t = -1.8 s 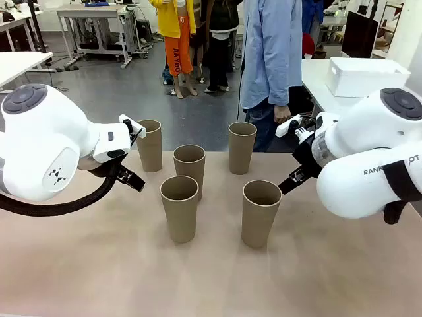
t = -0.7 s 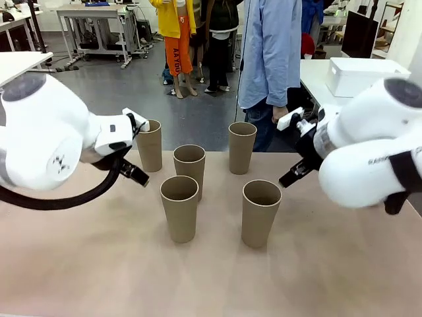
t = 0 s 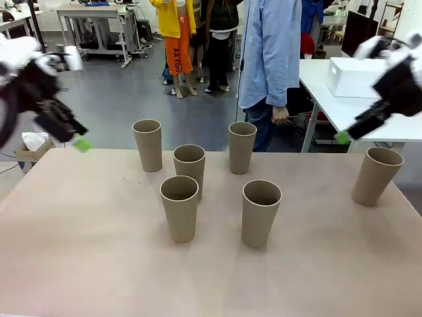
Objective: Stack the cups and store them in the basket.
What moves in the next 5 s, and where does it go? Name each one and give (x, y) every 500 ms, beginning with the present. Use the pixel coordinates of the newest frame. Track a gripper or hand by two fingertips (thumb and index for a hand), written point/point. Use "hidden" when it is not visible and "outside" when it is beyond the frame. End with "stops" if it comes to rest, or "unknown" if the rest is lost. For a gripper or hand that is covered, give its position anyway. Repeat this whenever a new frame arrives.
hand on the left: (287, 120)/(283, 122) (287, 120)/(283, 122) (287, 120)/(283, 122) (287, 120)/(283, 122) (286, 119)/(282, 121) (268, 118)/(264, 119) (243, 123)/(237, 126) (197, 136)/(193, 137) (166, 145)/(162, 143) (175, 145)/(170, 143) (178, 148)/(173, 147)
hand on the right: outside outside outside outside outside outside (272, 112)/(275, 111) (264, 128)/(267, 127) (255, 141)/(259, 140) (254, 144)/(257, 143) (258, 146)/(261, 145)
robot's left gripper: (91, 150)/(89, 134) (9, 169)/(23, 142) (27, 160)/(40, 133) (36, 159)/(47, 132) stops
robot's right gripper: (354, 124)/(334, 140) (419, 115)/(411, 136) (421, 124)/(418, 146) stops

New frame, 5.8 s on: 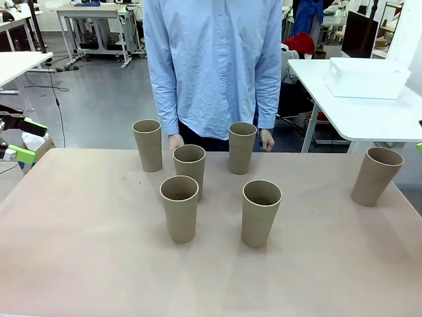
hand on the left: (183, 154)/(177, 154) (164, 148)/(160, 146) (171, 147)/(166, 146) (175, 146)/(170, 145) stops
hand on the right: (264, 149)/(268, 149) (253, 147)/(256, 146) stops
robot's left gripper: (34, 158)/(45, 133) (34, 158)/(45, 133) (80, 134)/(93, 119) (97, 121)/(108, 108) (96, 123)/(109, 112) (95, 123)/(108, 112) (99, 134)/(109, 121) (112, 143)/(121, 129) (121, 153)/(130, 138) (125, 151)/(132, 136) (137, 150)/(141, 136)
robot's right gripper: (420, 127)/(416, 148) (420, 127)/(416, 149) (399, 90)/(398, 101) (404, 89)/(415, 98) (415, 112)/outside (412, 106)/outside (418, 126)/outside (395, 154)/(410, 169) (386, 161)/(401, 177) (386, 161)/(401, 177) (380, 165)/(395, 182)

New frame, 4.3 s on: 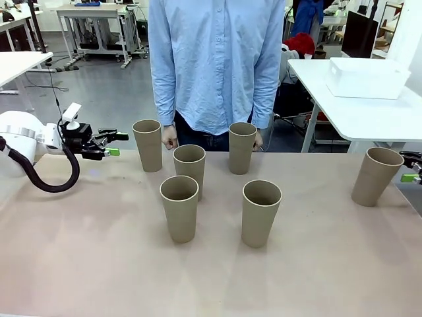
robot's left gripper: (121, 153)/(129, 138) (134, 149)/(138, 135) (140, 150)/(143, 137) (140, 150)/(143, 137) (146, 154)/(149, 142) (154, 158)/(158, 145) (159, 158)/(162, 145) stops
robot's right gripper: (387, 161)/(402, 177) (382, 163)/(397, 180) (377, 167)/(391, 184) (373, 168)/(387, 185) (368, 171)/(383, 188) (360, 175)/(374, 192) (355, 174)/(370, 190) (356, 170)/(372, 185) (357, 169)/(372, 184) (356, 171)/(366, 181) (356, 170)/(370, 183)

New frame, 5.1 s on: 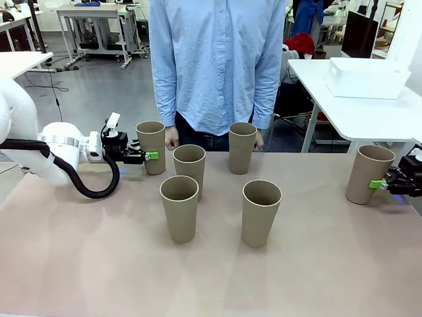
tan plastic cup: (152, 147) (127, 136) (100, 150) (83, 170) (81, 172) stops
tan plastic cup: (369, 174) (362, 163) (350, 173) stops
tan plastic cup: (190, 172) (190, 172) (190, 172) (190, 172) (190, 172) (190, 172) (190, 172) (190, 172) (190, 157) (147, 106) (79, 84)
tan plastic cup: (241, 148) (241, 148) (241, 148) (241, 148) (241, 148) (241, 148) (241, 148) (241, 148) (251, 130) (307, 94) (368, 96)
hand on the left: (177, 147)/(173, 147) (178, 146)/(173, 146) (179, 146)/(173, 146) (179, 146)/(173, 146) (179, 146)/(173, 146) (178, 146)/(173, 146) (181, 144)/(175, 143) (195, 138)/(180, 141) (203, 130)/(181, 137) (163, 84)/(134, 72) (105, 63)/(63, 36)
hand on the right: (255, 149)/(259, 148) (255, 150)/(259, 148) (255, 149)/(260, 148) (255, 150)/(260, 149) (255, 150)/(259, 149) (255, 149)/(259, 148) (251, 142)/(256, 143) (234, 125)/(249, 130) (244, 105)/(261, 108) (294, 67)/(330, 54) (343, 69)/(399, 43)
robot's left gripper: (160, 156)/(163, 145) (138, 143)/(143, 131) (106, 168)/(115, 150) (93, 187)/(103, 165) (91, 192)/(103, 168) stops
robot's right gripper: (356, 170)/(370, 183) (352, 154)/(365, 169) (333, 172)/(343, 192) (332, 169)/(343, 189) stops

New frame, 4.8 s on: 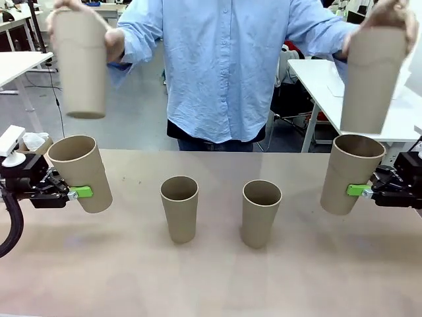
tan plastic cup: (81, 63) (77, 114) (73, 155) stops
tan plastic cup: (371, 80) (364, 121) (359, 153) stops
tan plastic cup: (180, 209) (180, 209) (180, 209) (180, 209) (180, 202) (97, 113) (53, 85) (64, 135) stops
tan plastic cup: (260, 213) (260, 213) (260, 213) (260, 213) (258, 203) (336, 126) (377, 97) (366, 133) stops
hand on the left: (107, 43)/(71, 8) (101, 93)/(51, 78) (111, 132)/(58, 130) (193, 148)/(166, 147) (194, 173)/(190, 193) (118, 86)/(79, 81) (78, 61)/(19, 49) (90, 104)/(37, 105) (107, 88)/(74, 83) (150, 125)/(135, 122) (173, 147)/(168, 145)
hand on the right: (345, 53)/(400, 17) (340, 93)/(398, 82) (320, 122)/(375, 129) (244, 135)/(270, 145) (245, 174)/(261, 190) (315, 97)/(359, 88) (351, 71)/(412, 52) (341, 96)/(393, 89) (328, 71)/(348, 67) (280, 119)/(290, 117) (251, 148)/(255, 146)

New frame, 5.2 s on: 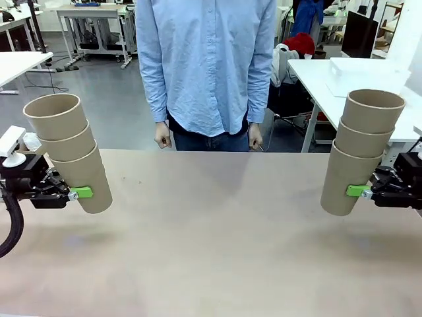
hand on the left: (169, 147)/(165, 145) (164, 151)/(160, 150) (168, 151)/(163, 151) (182, 151)/(177, 151) (196, 150)/(192, 151) (210, 149)/(206, 151) (244, 135)/(240, 137) (278, 121)/(274, 123) (353, 76)/(351, 81) (389, 64)/(399, 68) (392, 71)/(411, 71)
hand on the right: (251, 147)/(255, 146) (261, 148)/(264, 147) (255, 151)/(259, 149) outside outside outside outside outside (311, 65)/(307, 68) (327, 61)/(324, 70) (338, 61)/(335, 71)

